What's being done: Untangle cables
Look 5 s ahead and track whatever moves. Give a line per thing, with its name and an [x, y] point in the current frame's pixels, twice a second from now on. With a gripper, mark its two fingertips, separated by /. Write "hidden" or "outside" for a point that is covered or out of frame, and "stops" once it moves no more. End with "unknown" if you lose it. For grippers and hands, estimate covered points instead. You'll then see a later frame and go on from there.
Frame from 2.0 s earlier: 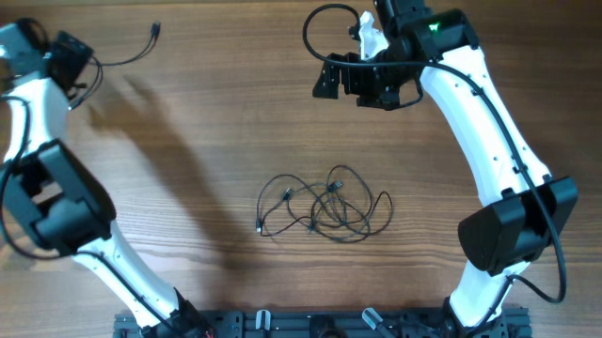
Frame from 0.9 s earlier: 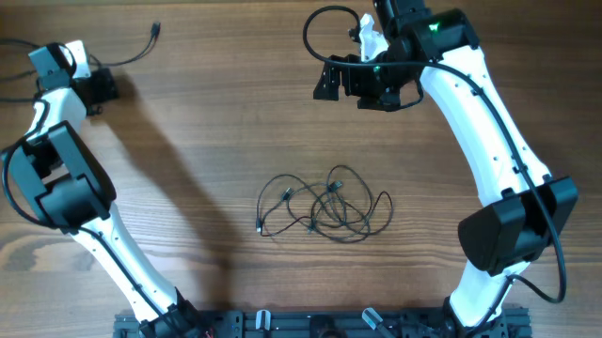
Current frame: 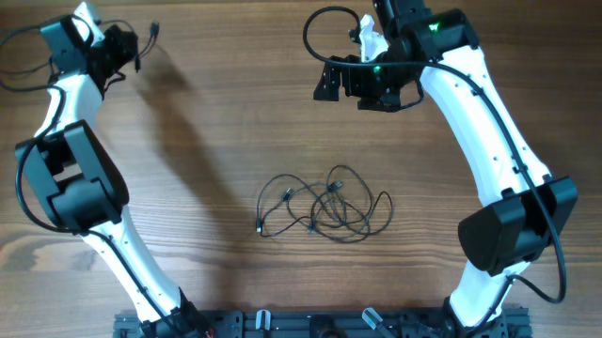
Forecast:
thicker black cable: [80, 56] [92, 73] [92, 73] [87, 71] [87, 73] [85, 71] [88, 66] [89, 64] [94, 62] stops
robot's left gripper: [140, 36]/[140, 36] [151, 44]/[174, 24] [102, 61]/[131, 33] [64, 111]/[64, 111] [72, 121]/[72, 121] [56, 116]/[56, 116] [53, 89]/[54, 88] [55, 64]/[75, 29] [140, 77]/[168, 43] [198, 104]/[242, 86] [225, 155]/[278, 149]
robot's right gripper: [316, 97]/[357, 105] [316, 98]/[357, 106] [316, 99]/[358, 107] [316, 98]/[357, 106] [315, 96]/[357, 104] [315, 96]/[357, 104] [318, 103]/[360, 112] [318, 103]/[360, 113] [330, 114]/[372, 123] [393, 114]/[439, 120] [398, 177]/[444, 180]

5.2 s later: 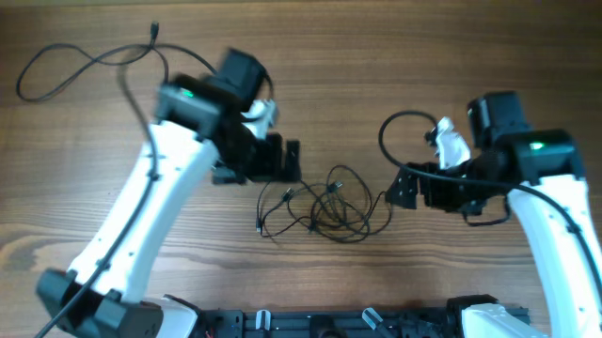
black USB cable: [322, 206] [322, 206] [322, 206] [322, 206] [324, 204] [395, 150] [384, 146] [381, 109] [378, 127] [356, 158] [345, 166]
thin black cable: [331, 210] [331, 210] [331, 210] [331, 210] [331, 208] [395, 150] [378, 150] [362, 123] [367, 139] [349, 169] [339, 176]
robot's left gripper: [249, 180]/[300, 179] [236, 198]/[279, 182] [235, 192]/[277, 175] [236, 187]/[278, 170] [236, 187]/[278, 170] [237, 184]/[279, 167] [237, 183]/[279, 166] [237, 182]/[279, 165] [243, 180]/[284, 162] [294, 154]/[323, 143] [313, 155]/[339, 142]
robot's right gripper: [387, 198]/[428, 204] [363, 219]/[394, 232] [362, 206]/[389, 223] [354, 201]/[374, 214] [362, 198]/[362, 198] [395, 102]/[395, 102] [395, 83]/[395, 83] [371, 62]/[371, 62] [354, 72]/[355, 72] [354, 109]/[354, 109] [336, 134]/[336, 134]

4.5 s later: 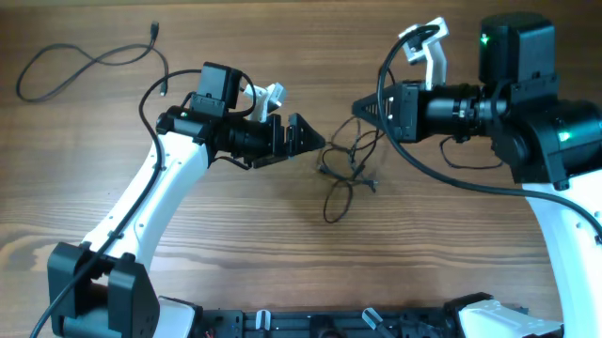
black USB cable: [356, 158] [345, 166] [336, 176] [330, 188] [319, 202] [315, 207] [323, 197] [337, 188] [322, 199] [300, 194] [344, 152]
thin black cable: [349, 169] [339, 176] [329, 184] [323, 198] [313, 214] [310, 220] [315, 212] [325, 201] [314, 207] [291, 205] [330, 176]
robot's left gripper: [294, 154]/[323, 143] [313, 155]/[339, 142] [306, 154]/[336, 137] [316, 160]/[346, 147] [315, 161]/[340, 151] [325, 162]/[325, 162] [280, 152]/[280, 152] [253, 172]/[285, 145] [279, 168]/[308, 142] [283, 167]/[302, 151] [285, 161]/[294, 155]
robot's right gripper: [354, 109]/[354, 109] [336, 134]/[336, 134] [325, 178]/[325, 178] [325, 189]/[325, 189] [301, 211]/[301, 211] [300, 200]/[300, 200] [331, 161]/[332, 161] [334, 153]/[334, 153] [307, 176]/[307, 176] [276, 160]/[276, 160] [333, 74]/[333, 74]

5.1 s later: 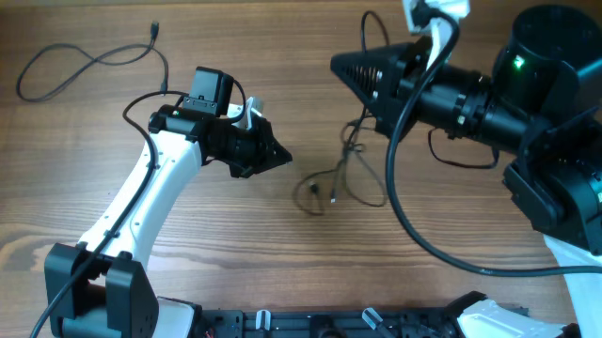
black USB cable: [356, 143] [363, 146] [350, 134] [339, 121] [361, 133] [398, 167] [359, 161] [360, 163] [369, 167] [376, 169] [376, 169]
thin black cable: [340, 169] [351, 172] [343, 159] [330, 151] [342, 172] [383, 207] [348, 190] stops
robot's left gripper: [288, 159]/[290, 158] [295, 158]/[320, 136] [308, 166]/[332, 143] [288, 167]/[315, 143] [278, 164]/[305, 143] [272, 170]/[303, 146] stops
robot's right gripper: [336, 60]/[336, 60] [358, 60]/[358, 60] [338, 33]/[339, 33] outside [392, 3]/[392, 2] [414, 10]/[415, 10] [351, 51]/[351, 51] [386, 58]/[386, 58] [461, 75]/[475, 84] [394, 120]/[445, 131] [380, 164]/[426, 170]

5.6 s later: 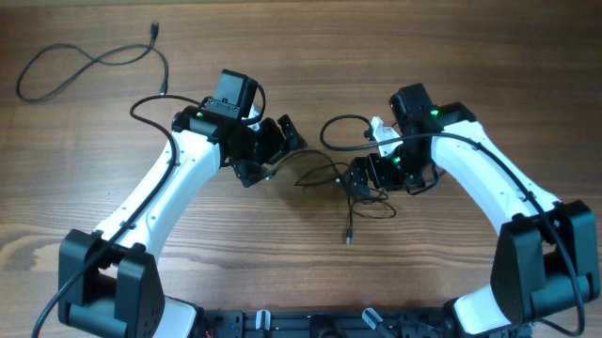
black USB cable: [376, 169] [376, 169] [376, 169] [378, 169] [383, 168] [378, 155] [372, 125] [383, 108] [365, 108] [374, 115] [378, 117]
thin black cable: [352, 190] [352, 190] [352, 190] [354, 190] [359, 188] [345, 168] [336, 146] [356, 131] [347, 127] [352, 149] [355, 154]
robot's right gripper: [347, 190]/[384, 187] [352, 201]/[384, 198] [347, 202]/[372, 197] [362, 203]/[381, 199] [373, 203]/[373, 203] [349, 136]/[349, 135] [383, 50]/[383, 50] outside [387, 9]/[387, 9] [398, 21]/[398, 21] outside

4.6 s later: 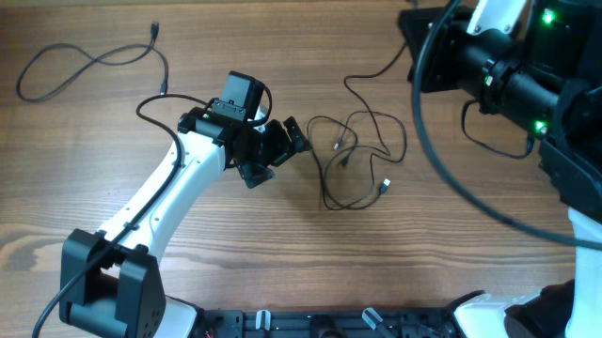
black USB cable: [378, 117] [378, 117] [425, 144] [411, 147] [397, 145] [388, 144] [379, 143] stops
robot's left gripper: [274, 173]/[310, 147] [274, 174]/[310, 147] [274, 173]/[310, 147] [275, 177]/[311, 151] [276, 177]/[312, 151] [276, 177]/[312, 151] [276, 177]/[312, 151] [277, 174]/[312, 149] [266, 144]/[296, 115] [250, 82]/[292, 59] [251, 81]/[291, 59]
robot's right gripper: [411, 23]/[412, 23] outside outside [456, 35]/[457, 35] [418, 41]/[418, 41] [423, 34]/[428, 37] [410, 31]/[451, 51] [397, 43]/[451, 61] [376, 68]/[427, 79] stops

